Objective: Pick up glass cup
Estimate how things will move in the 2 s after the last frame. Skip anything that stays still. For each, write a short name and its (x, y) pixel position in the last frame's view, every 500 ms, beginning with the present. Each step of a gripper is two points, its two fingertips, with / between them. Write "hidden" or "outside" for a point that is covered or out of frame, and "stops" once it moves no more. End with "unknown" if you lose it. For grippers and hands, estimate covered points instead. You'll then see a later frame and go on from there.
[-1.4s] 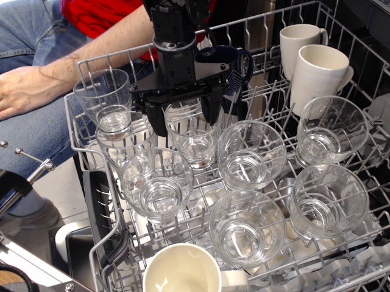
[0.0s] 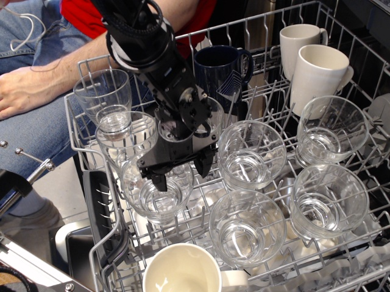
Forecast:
clear glass cup: (157, 186) (157, 186) (160, 184) (156, 182) (152, 175)
black robot gripper: (163, 191)/(204, 178) (174, 187)/(205, 176) (185, 182)/(198, 177) (185, 182)/(196, 180) (183, 172)/(195, 169)

